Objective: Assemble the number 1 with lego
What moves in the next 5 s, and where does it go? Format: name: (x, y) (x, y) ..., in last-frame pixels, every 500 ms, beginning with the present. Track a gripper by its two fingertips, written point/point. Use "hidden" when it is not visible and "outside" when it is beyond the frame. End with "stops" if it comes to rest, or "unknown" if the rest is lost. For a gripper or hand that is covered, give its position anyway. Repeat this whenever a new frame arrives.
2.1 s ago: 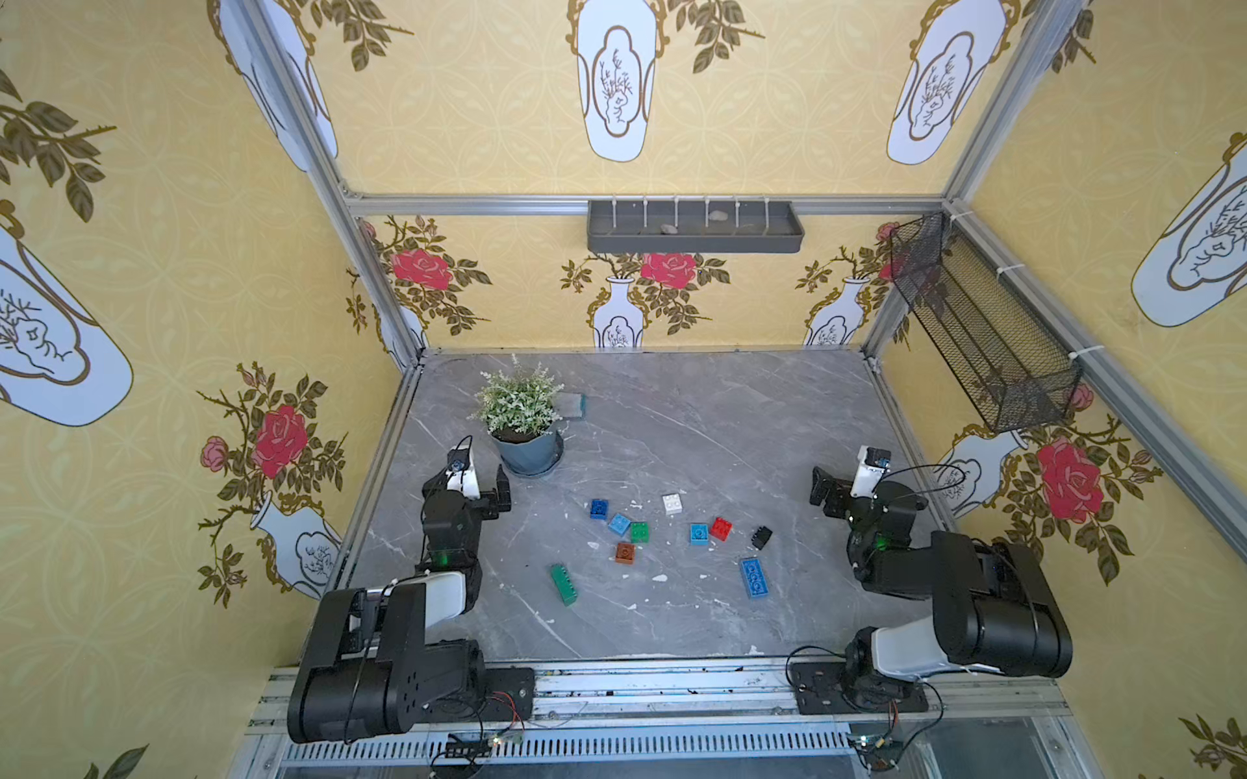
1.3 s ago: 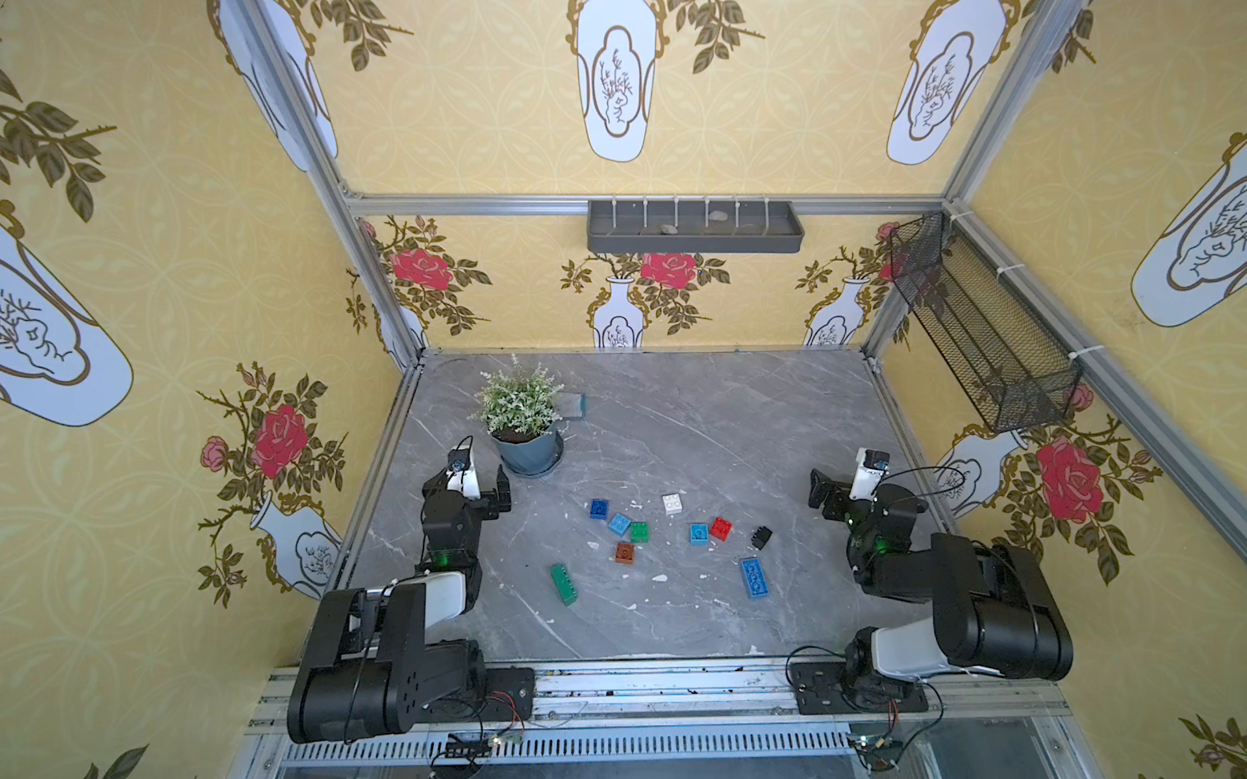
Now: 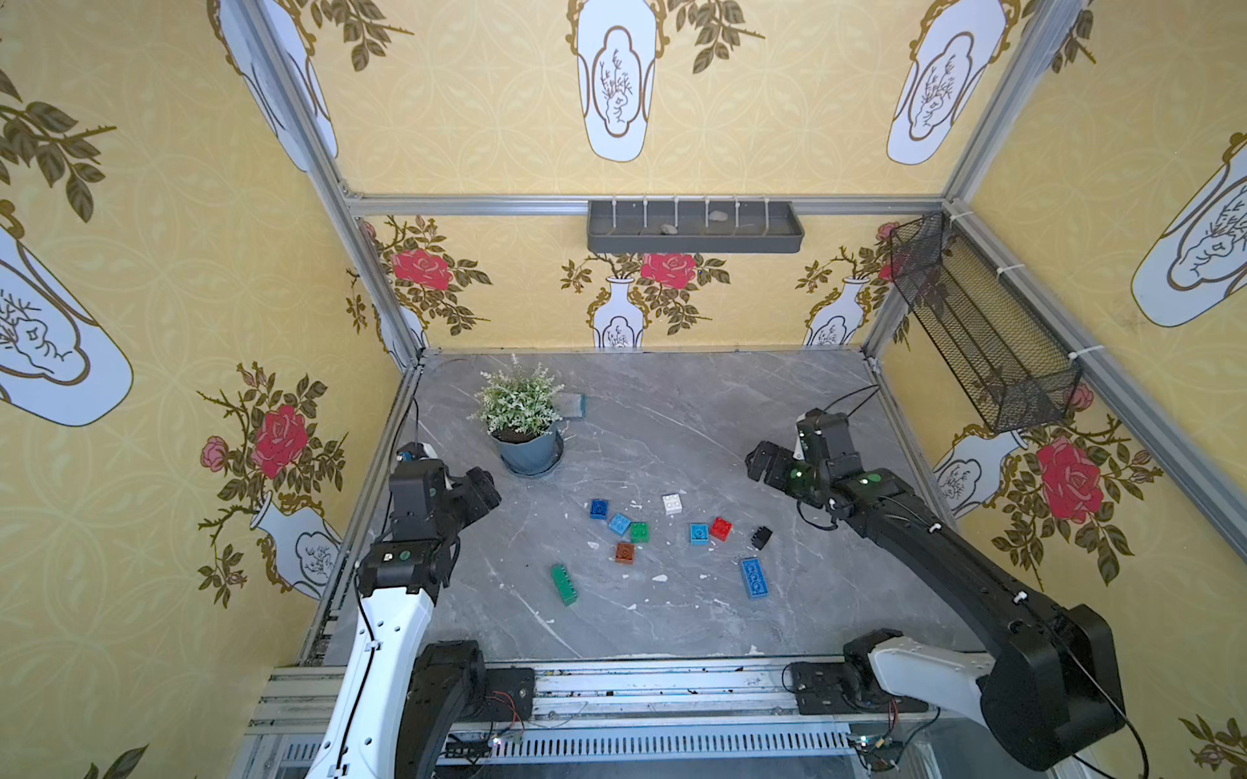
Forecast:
long green lego brick: (563, 582) (563, 582) (563, 582) (563, 582) (566, 572) (585, 524) (602, 497) (607, 498) (627, 517) (651, 567) (650, 576)
robot's left gripper: (451, 499)/(488, 476) (522, 555)/(561, 536) (541, 575)/(575, 562) (553, 578)/(571, 571) (562, 562)/(572, 558) (580, 506)/(589, 501) (599, 485)/(607, 480) (601, 485)/(608, 480) (562, 496)/(593, 474) (542, 514)/(573, 488) (536, 520)/(566, 494)
robot's right gripper: (748, 459)/(790, 477) (712, 491)/(757, 504) (731, 498)/(777, 515) (736, 500)/(783, 517) (731, 492)/(776, 511) (665, 493)/(702, 494) (603, 506)/(629, 494) (600, 501)/(610, 496) (624, 521)/(633, 510) (655, 588)/(657, 571) (654, 604)/(655, 588)

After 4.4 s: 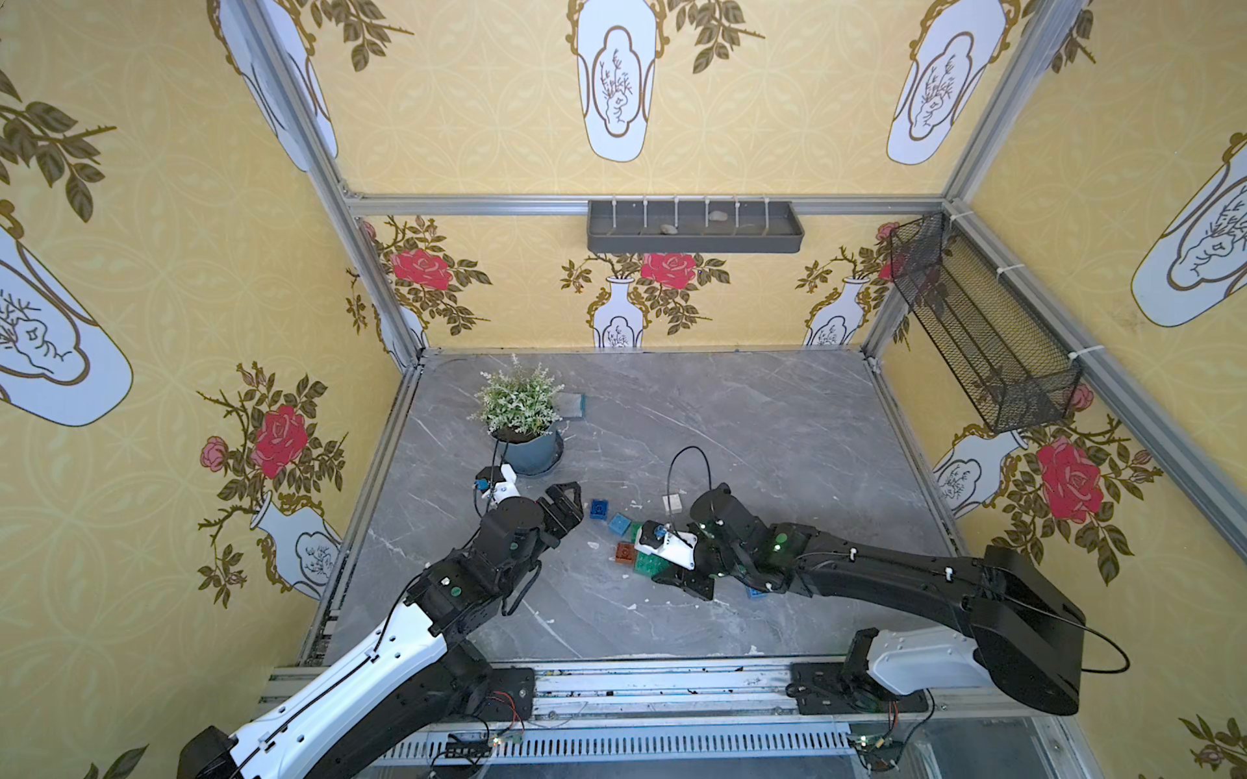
long green lego brick: (651, 565) (650, 574) (649, 583) stops
small green lego brick: (639, 532) (639, 532) (639, 532) (639, 532) (639, 532) (639, 532) (639, 532) (640, 533) (646, 548) (652, 571) (650, 583)
robot's left gripper: (544, 511)/(577, 486) (537, 518)/(567, 493) (540, 522)/(569, 495) (540, 524)/(569, 497) (540, 524)/(571, 496) (543, 533)/(576, 506) (540, 536)/(571, 507) (538, 538)/(568, 509) (538, 544)/(568, 515) stops
robot's right gripper: (654, 578)/(657, 562) (654, 602)/(654, 586) (651, 609)/(651, 581) (654, 604)/(653, 582) (649, 574)/(653, 542) (649, 544)/(655, 516) (641, 548)/(643, 522) (637, 543)/(638, 530) (651, 546)/(651, 532) (653, 591)/(652, 575) (651, 597)/(650, 581)

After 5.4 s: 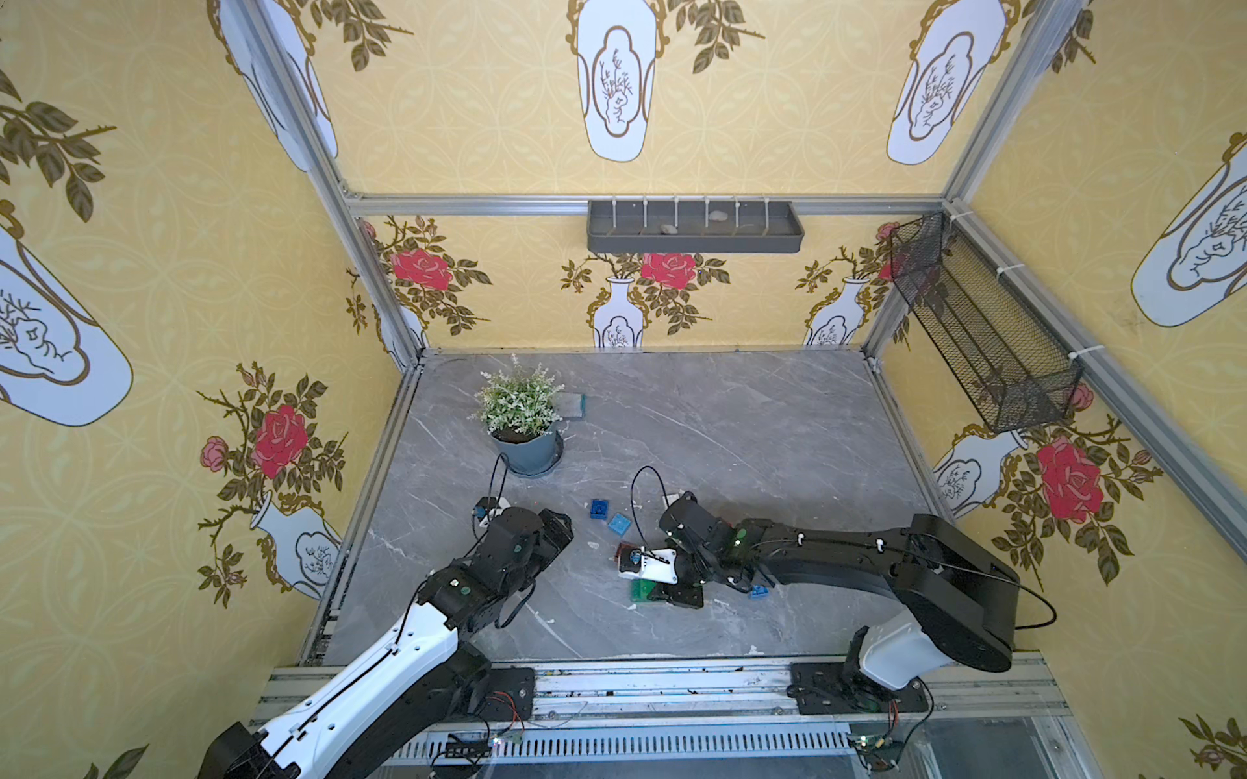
robot's left gripper: (539, 550)/(567, 519) (546, 555)/(575, 526) (554, 561)/(584, 533) (556, 565)/(587, 539) (590, 578)/(618, 565) (615, 581)/(638, 575) (625, 587)/(647, 582) (634, 600)/(653, 595) (628, 590)/(648, 584) stops
robot's right gripper: (650, 597)/(650, 581) (645, 595)/(644, 579) (640, 598)/(639, 582) (644, 592)/(649, 551) (656, 565)/(681, 552) (658, 580)/(685, 583) (665, 577)/(694, 583) (665, 585)/(693, 591) (653, 581)/(680, 585) stops

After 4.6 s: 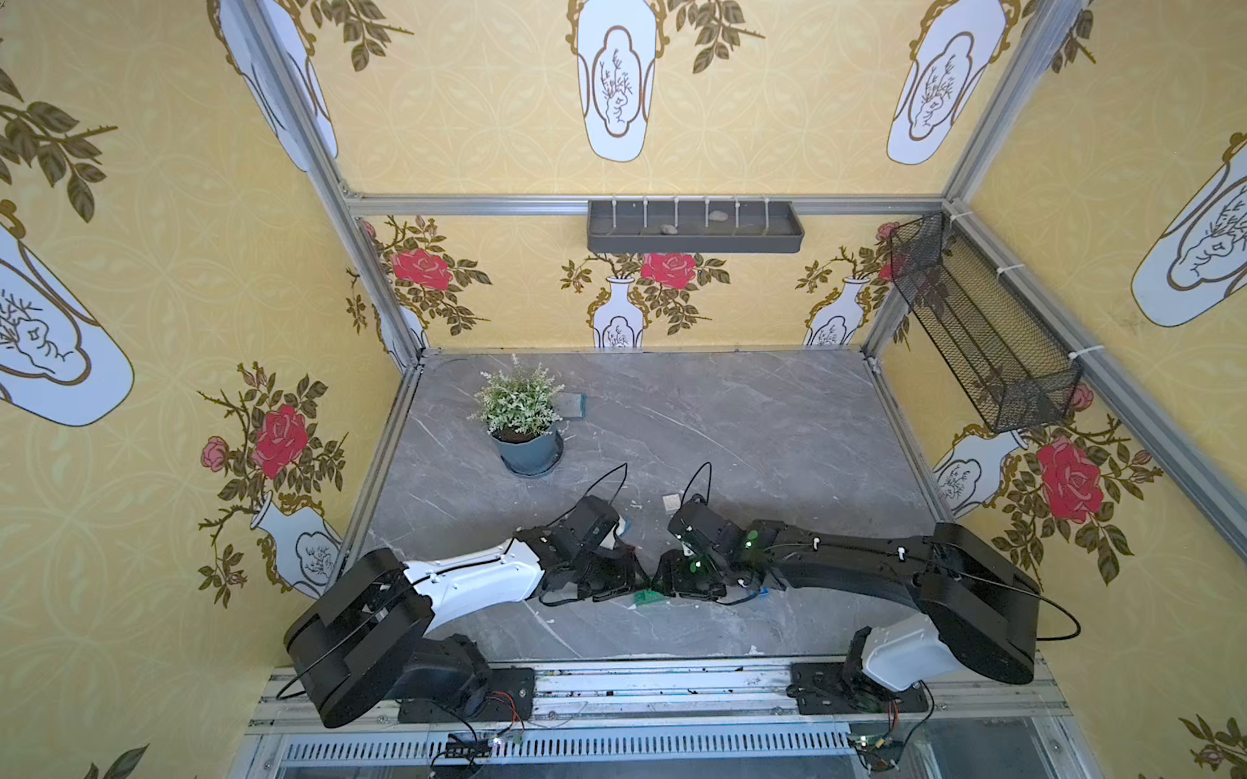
robot's left gripper: (631, 590)/(649, 585) (635, 590)/(648, 587) (640, 593)/(648, 591) (641, 597)/(648, 595) (642, 592)/(648, 591) (640, 573)/(652, 573) (594, 550)/(622, 544) (607, 545)/(645, 550) (614, 550)/(640, 556) (617, 555)/(635, 559) (614, 552)/(630, 556)
robot's right gripper: (653, 586)/(677, 589) (653, 588)/(671, 590) (655, 591)/(669, 593) (655, 592)/(669, 594) (655, 590)/(668, 592) (658, 573)/(677, 575) (658, 544)/(683, 536) (684, 524)/(710, 522) stops

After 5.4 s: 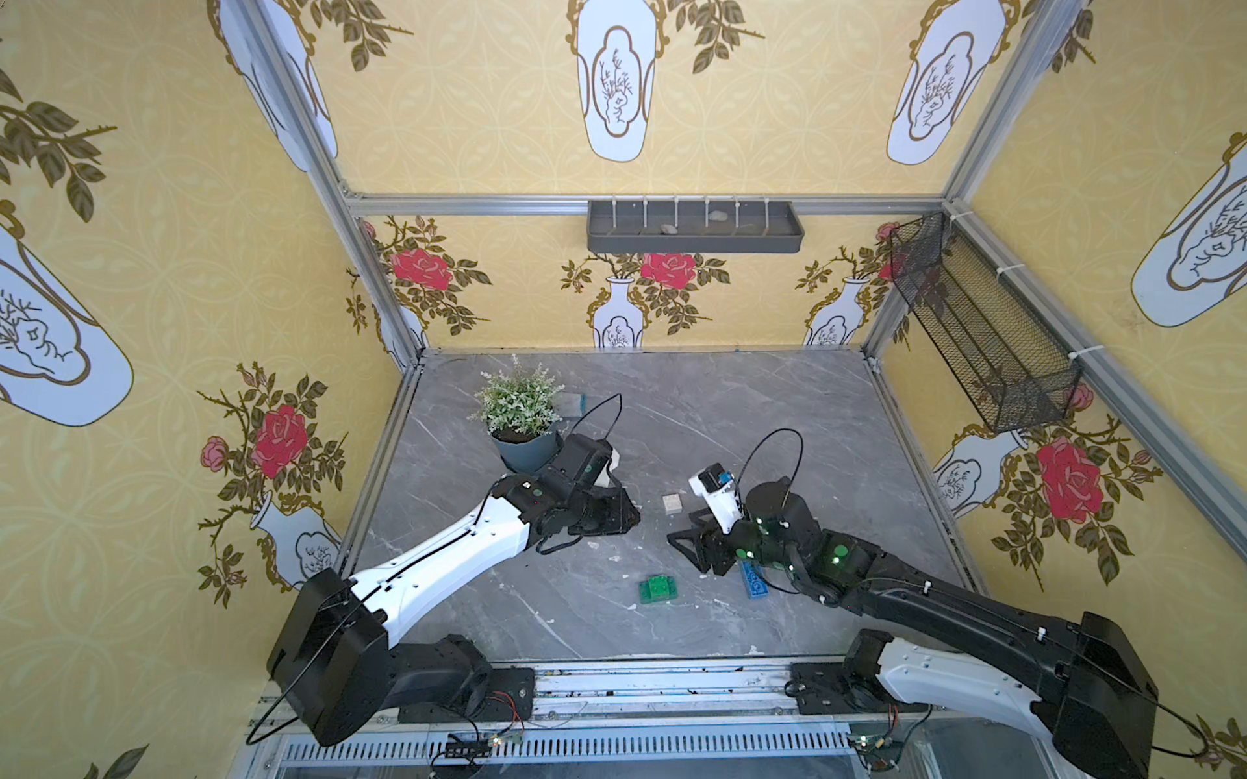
orange-brown lego brick: hidden (672, 506) (672, 505) (672, 503) (671, 501) (675, 501) (665, 555) hidden hidden hidden hidden
robot's left gripper: (624, 520)/(639, 518) (659, 517)/(666, 513) (672, 512)/(675, 507) (671, 510)/(671, 505) (670, 509)/(669, 504) (654, 511)/(654, 495) (575, 528)/(585, 502) (543, 556)/(554, 524) (535, 566)/(546, 532) stops
robot's right gripper: (670, 536)/(690, 517) (660, 535)/(674, 503) (658, 522)/(669, 489) (660, 520)/(667, 494) (658, 518)/(664, 495) (666, 513)/(672, 495) (666, 571)/(670, 554) (671, 591)/(670, 574) stops

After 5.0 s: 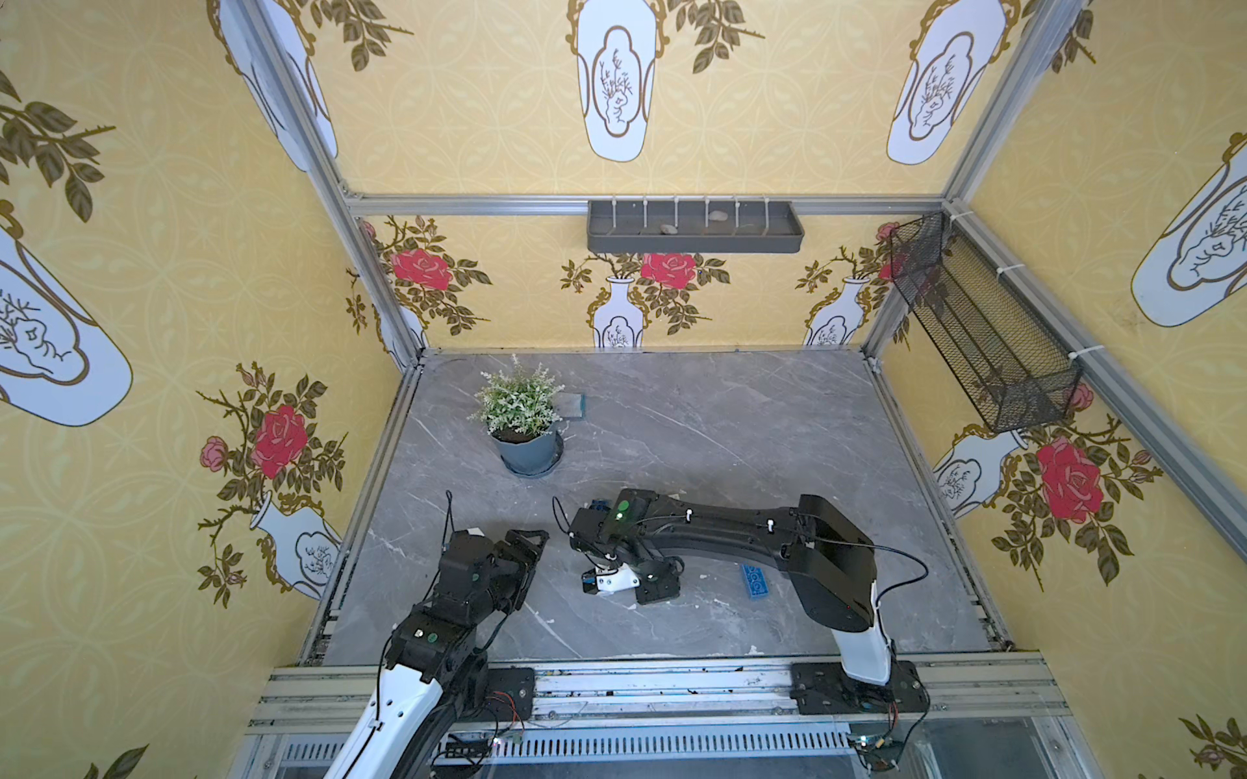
robot's left gripper: (533, 569)/(546, 535) (534, 570)/(546, 536) (534, 571)/(546, 537) (533, 573)/(546, 539) (555, 548)/(575, 522) (604, 582)/(632, 574) (631, 582)/(653, 576) (637, 581)/(657, 575) (641, 583)/(657, 578) stops
robot's right gripper: (666, 591)/(663, 575) (667, 591)/(665, 575) (664, 596)/(661, 574) (657, 605)/(653, 565) (650, 541)/(673, 516) (678, 556)/(706, 558) (668, 569)/(689, 575) (662, 569)/(680, 574) (662, 576)/(676, 579) stops

